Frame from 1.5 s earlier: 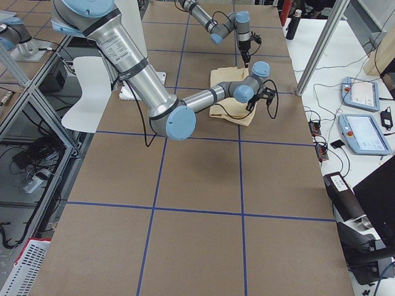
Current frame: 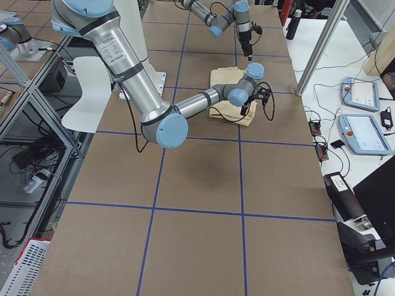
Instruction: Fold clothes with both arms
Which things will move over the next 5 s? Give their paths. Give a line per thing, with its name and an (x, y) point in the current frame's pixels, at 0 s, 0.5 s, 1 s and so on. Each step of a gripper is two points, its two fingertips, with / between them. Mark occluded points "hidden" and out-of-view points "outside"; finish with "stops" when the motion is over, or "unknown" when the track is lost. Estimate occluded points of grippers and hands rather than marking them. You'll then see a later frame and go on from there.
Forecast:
robot's right gripper: (247, 102)/(243, 114) (226, 102)/(221, 115) (212, 105)/(209, 117) (209, 108)/(206, 119) (208, 112)/(207, 114) (208, 111)/(208, 111) (205, 111)/(205, 111) (212, 110)/(211, 112) (215, 107)/(212, 116) stops

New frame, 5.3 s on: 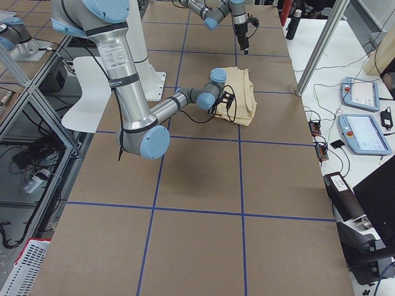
pale yellow shirt: (232, 95) (232, 95) (227, 96) (219, 100) (211, 104) (202, 105) (194, 107) (190, 107) stops
robot's left gripper: (243, 50)/(246, 54) (243, 50)/(247, 54) (243, 50)/(247, 53) (243, 50)/(247, 53) (243, 49)/(247, 53) (243, 48)/(246, 52) (242, 47)/(246, 50) (242, 46)/(245, 50) (229, 51)/(232, 54) (205, 65)/(209, 68) (194, 73)/(198, 76)
robot's right gripper: (212, 112)/(211, 114) (210, 112)/(210, 112) (204, 108)/(204, 108) (192, 113)/(192, 113) (174, 112)/(174, 112) (159, 107)/(159, 107) (154, 105)/(154, 106) (169, 97)/(163, 102) (191, 90)/(184, 99) (205, 92)/(201, 103) (213, 90)/(209, 102)

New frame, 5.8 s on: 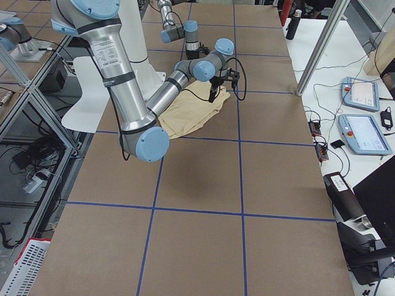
pale yellow shirt: (190, 107) (190, 107) (190, 107) (190, 107) (190, 107) (190, 107) (190, 107) (193, 105) (199, 101) (206, 96) (215, 92)
robot's left gripper: (194, 76)/(197, 80) (197, 76)/(200, 80) (198, 77)/(201, 81) (199, 78)/(202, 82) (200, 79)/(202, 82) (200, 80)/(202, 83) (200, 82)/(201, 83) (205, 80)/(205, 81) (220, 73)/(220, 73) (234, 73)/(234, 73) (246, 72)/(246, 72)

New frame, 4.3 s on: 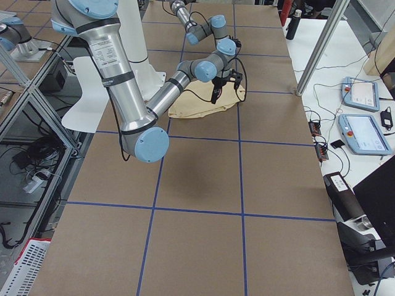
pale yellow shirt: (203, 97) (212, 94) (219, 91) (223, 90) stops
robot's left gripper: (229, 73)/(229, 73) (242, 72)/(242, 72) (250, 73)/(250, 73) (254, 73)/(254, 73) (256, 66)/(260, 69) (249, 55)/(254, 58) (241, 47)/(245, 51) stops
robot's right gripper: (217, 91)/(213, 103) (218, 91)/(214, 103) (219, 92)/(215, 104) (219, 92)/(215, 104) (222, 91)/(219, 103) (219, 87)/(219, 99) (214, 86)/(214, 97) (207, 93)/(208, 102) (203, 96)/(205, 105) (202, 98)/(203, 107) (201, 100)/(203, 109)

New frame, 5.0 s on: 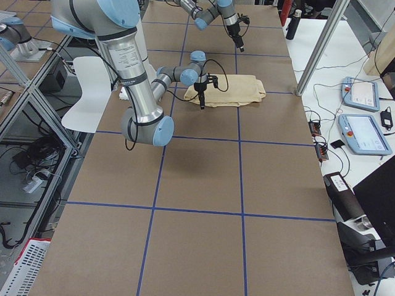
robot's left gripper: (239, 48)/(243, 52) (239, 48)/(243, 52) (239, 48)/(243, 52) (239, 48)/(243, 52) (239, 48)/(243, 51) (235, 51)/(238, 55) (216, 62)/(220, 63) (200, 70)/(204, 72) (196, 73)/(200, 75) (195, 74)/(198, 77) (194, 76)/(197, 78)
robot's right gripper: (201, 100)/(203, 109) (202, 104)/(204, 112) (204, 107)/(206, 116) (216, 97)/(219, 106) (227, 94)/(231, 103) (229, 93)/(232, 103) (222, 84)/(222, 96) (219, 78)/(218, 90) stops

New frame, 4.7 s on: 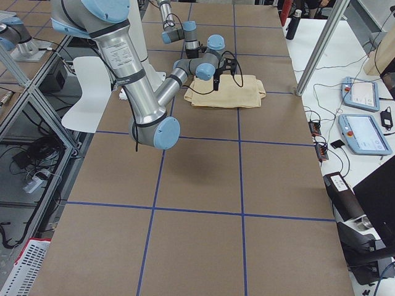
robot's right gripper: (218, 77)/(217, 90) (218, 77)/(217, 90) (218, 78)/(216, 91) (218, 79)/(216, 91) (217, 80)/(216, 93) (217, 81)/(216, 93) (217, 81)/(215, 94) (211, 85)/(207, 97) (201, 90)/(194, 99) (195, 93)/(188, 102) (192, 94)/(185, 103)

